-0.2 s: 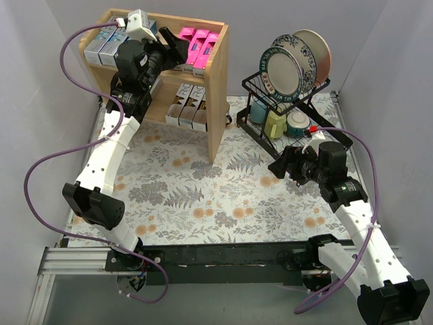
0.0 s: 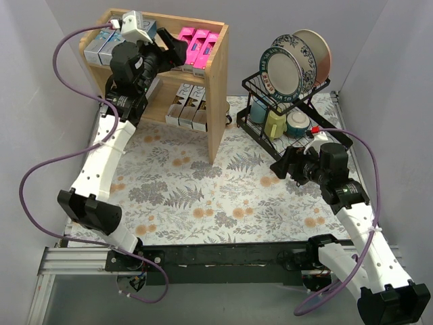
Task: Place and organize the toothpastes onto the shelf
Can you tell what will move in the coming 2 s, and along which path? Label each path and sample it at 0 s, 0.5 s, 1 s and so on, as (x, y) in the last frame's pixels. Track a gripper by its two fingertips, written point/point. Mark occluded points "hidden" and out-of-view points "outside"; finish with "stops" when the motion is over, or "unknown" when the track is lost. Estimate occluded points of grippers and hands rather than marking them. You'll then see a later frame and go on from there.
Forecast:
robot's left gripper: (164, 48)/(186, 42) (111, 112)/(139, 104) (83, 167)/(107, 155) (75, 174)/(98, 158) (69, 178)/(91, 161)
robot's right gripper: (271, 166)/(289, 165) (292, 158)/(315, 159) (304, 155)/(329, 158) stops

